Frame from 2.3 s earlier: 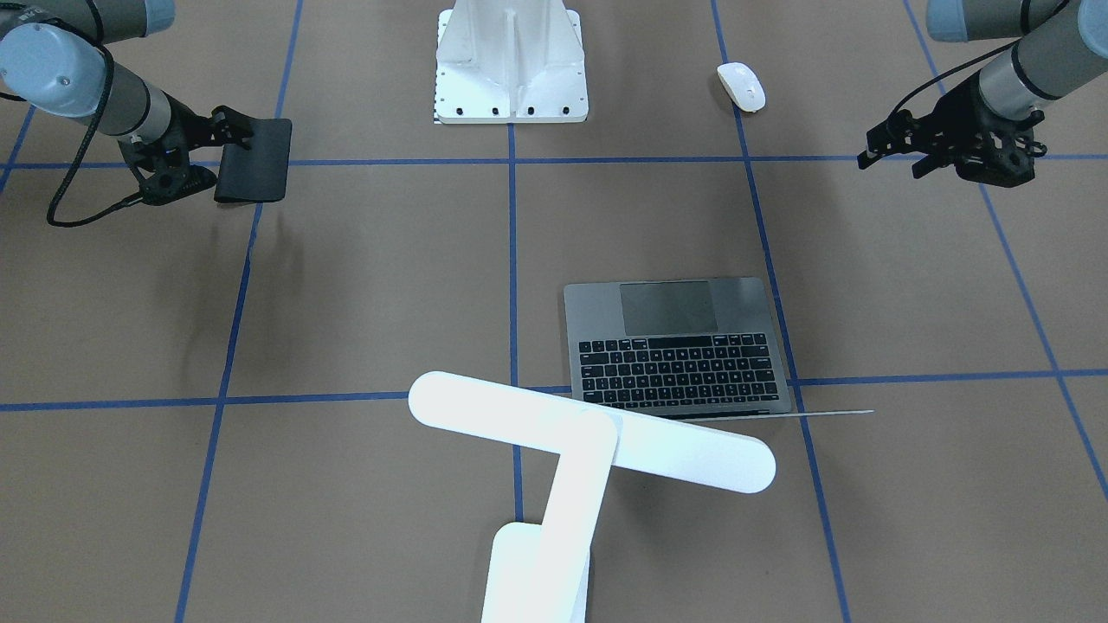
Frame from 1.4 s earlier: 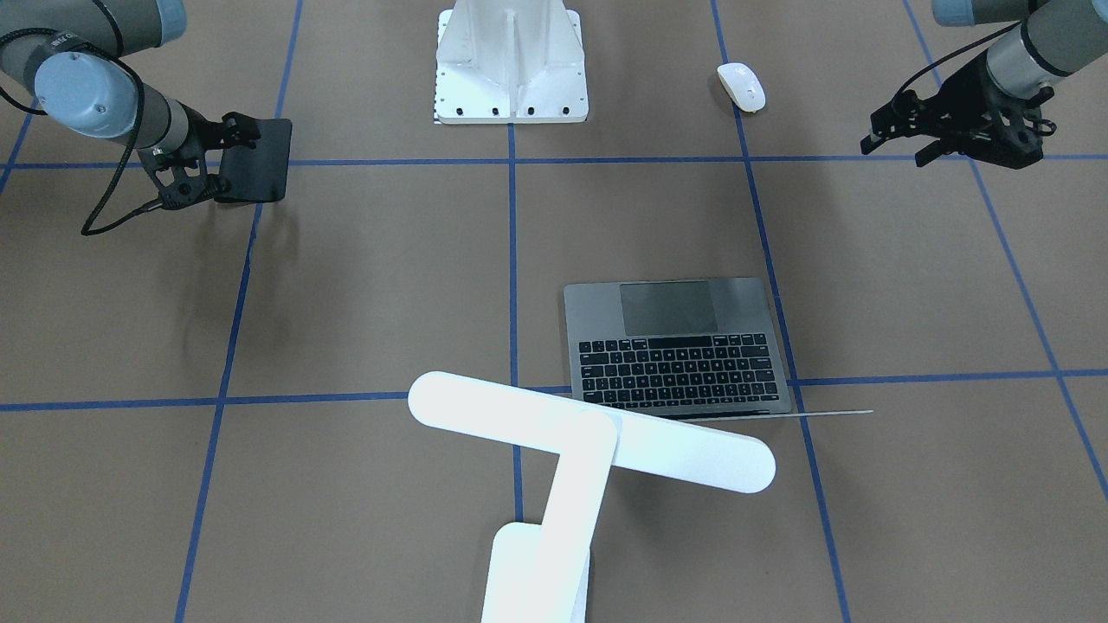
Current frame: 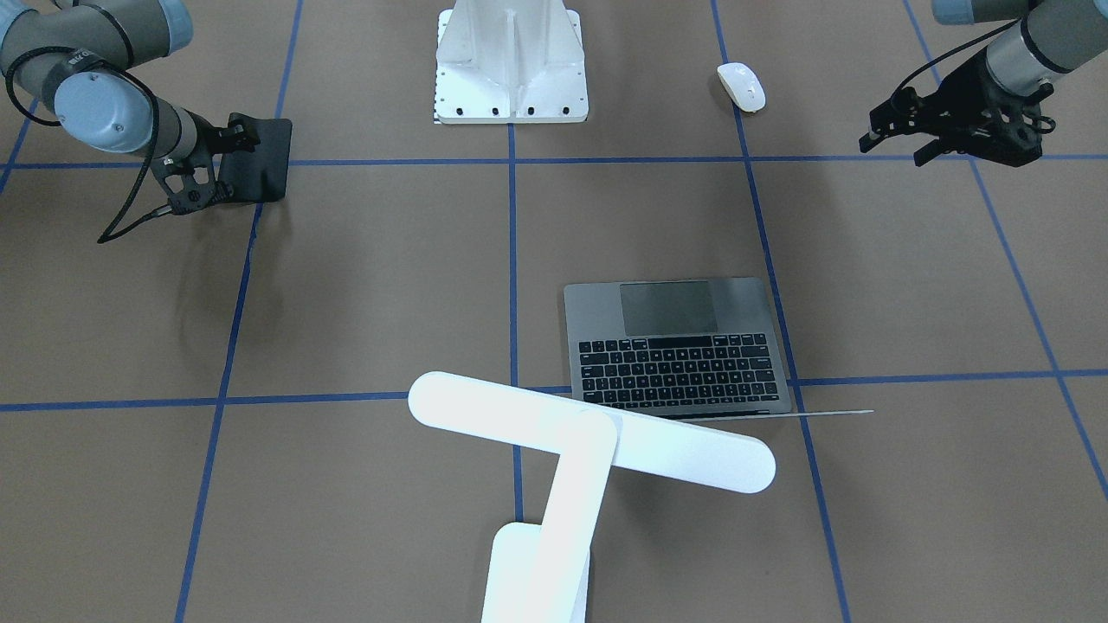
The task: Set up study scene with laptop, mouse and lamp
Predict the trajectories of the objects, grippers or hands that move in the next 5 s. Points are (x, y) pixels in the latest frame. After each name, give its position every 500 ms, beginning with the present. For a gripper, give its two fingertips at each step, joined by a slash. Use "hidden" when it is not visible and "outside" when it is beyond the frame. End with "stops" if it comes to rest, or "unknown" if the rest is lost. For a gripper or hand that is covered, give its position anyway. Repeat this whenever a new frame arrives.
black mouse pad: (255, 159) (255, 159) (255, 159) (255, 159) (256, 158) (257, 157) (257, 159) (254, 167) (251, 176) (251, 186) (272, 217)
robot's left gripper: (913, 162)/(863, 149) (913, 162)/(863, 148) (914, 162)/(864, 148) (914, 162)/(864, 147) (914, 161)/(864, 147) (914, 161)/(864, 146) (917, 158)/(868, 143) (918, 157)/(868, 142) (916, 154)/(867, 139) (917, 142)/(869, 132) (919, 127)/(872, 124)
robot's right gripper: (249, 147)/(203, 162) (244, 149)/(204, 162) (240, 149)/(204, 159) (241, 148)/(206, 158) (239, 148)/(211, 157) (233, 149)/(223, 152) (233, 147)/(229, 149) (229, 152)/(227, 153) (221, 157)/(219, 158) (231, 159)/(229, 160) (247, 183)/(245, 183)

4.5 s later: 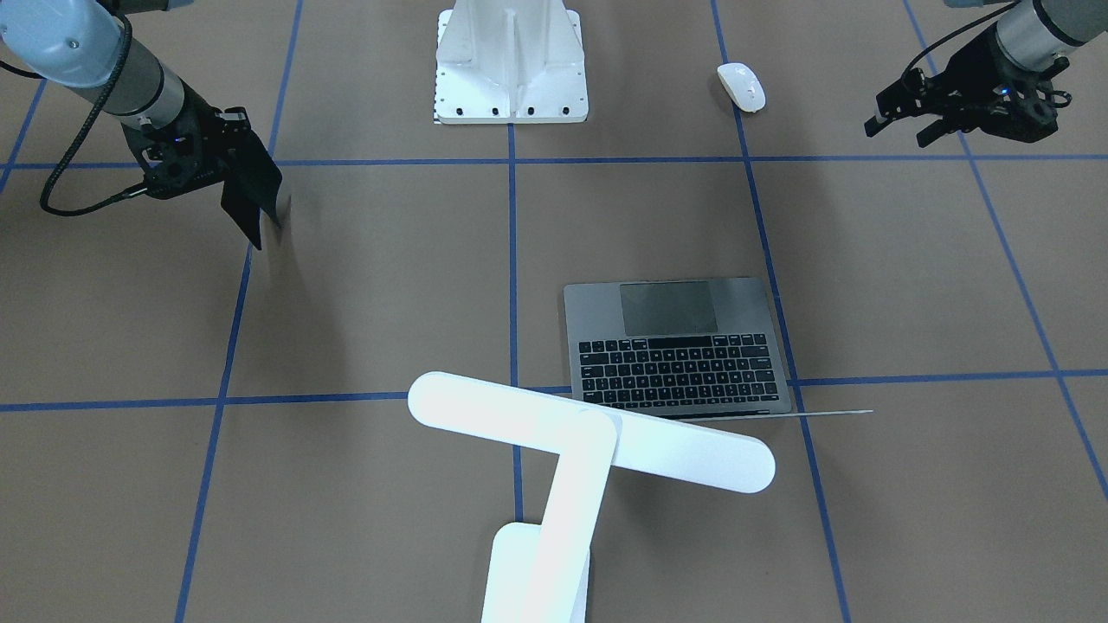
black mouse pad: (249, 183) (270, 214) (292, 245) (312, 262) (328, 249) (345, 241) (359, 272) (374, 303) (386, 329) stops
robot's left gripper: (917, 143)/(868, 133) (919, 128)/(872, 123) (904, 126)/(857, 126) (885, 121)/(837, 122) (842, 104)/(794, 109) (816, 86)/(768, 91) (804, 74)/(755, 80) (793, 77)/(745, 84) (795, 88)/(748, 96) (791, 93)/(745, 102) (776, 89)/(730, 98)
robot's right gripper: (229, 158)/(228, 158) (245, 178)/(243, 179) (269, 222)/(267, 223) (303, 220)/(300, 221) (323, 195)/(320, 196) (329, 185)/(323, 187) (348, 178)/(280, 199) (328, 200)/(242, 239) (300, 208)/(218, 249) (299, 200)/(218, 243) (297, 194)/(215, 238)

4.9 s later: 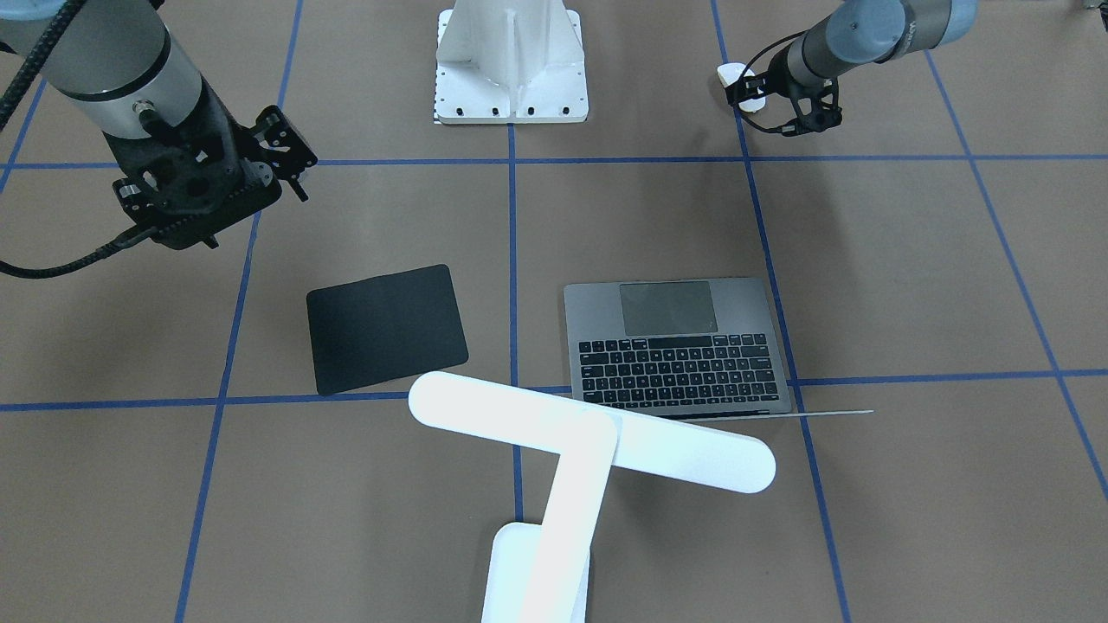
robot's left gripper: (778, 91)/(732, 100) (773, 86)/(728, 94) (772, 82)/(726, 90) (771, 85)/(726, 93) (761, 83)/(721, 91) (760, 82)/(721, 90) (762, 81)/(723, 90) (756, 81)/(721, 88) (750, 80)/(721, 87) (749, 80)/(720, 86) (745, 73)/(716, 79)

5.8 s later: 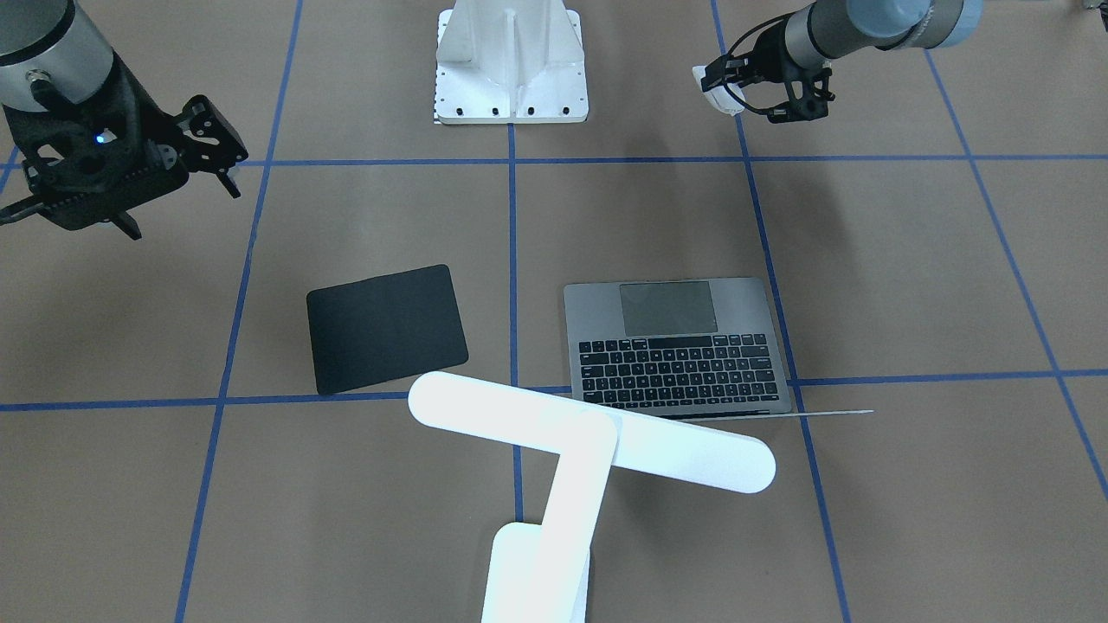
white computer mouse: (720, 88) (673, 134) (626, 179) (577, 225) (491, 268) (441, 285) (421, 297) (419, 306) (418, 317) (419, 326) (421, 327)
robot's left gripper: (734, 84)/(704, 86) (712, 125)/(679, 122) (663, 161)/(626, 156) (593, 219)/(553, 214) (510, 257)/(466, 255) (453, 268)/(409, 269) (448, 290)/(405, 292) (441, 303)/(399, 305) (439, 305)/(397, 307) (444, 301)/(386, 301) (451, 277)/(389, 275)
robot's right gripper: (232, 192)/(142, 230) (189, 201)/(94, 235) (164, 207)/(68, 237) (127, 203)/(29, 228) (85, 206)/outside (65, 208)/outside (51, 207)/outside (49, 206)/outside (45, 207)/outside (35, 210)/outside outside

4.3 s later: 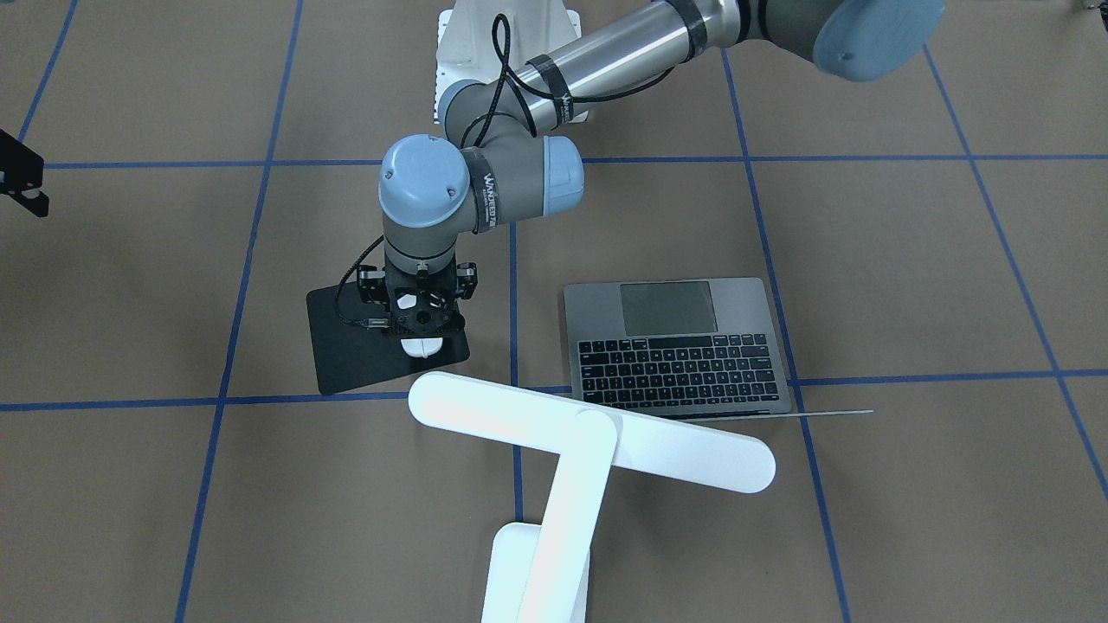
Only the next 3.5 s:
robot's left gripper: (440, 304)/(393, 305) (442, 292)/(380, 291) (513, 256)/(451, 249) (641, 251)/(577, 240) (812, 262)/(741, 247) (1033, 259)/(960, 242) outside/(1082, 225) outside/(1084, 205)
robot's right gripper: (40, 208)/outside (17, 215)/outside outside outside outside outside outside outside

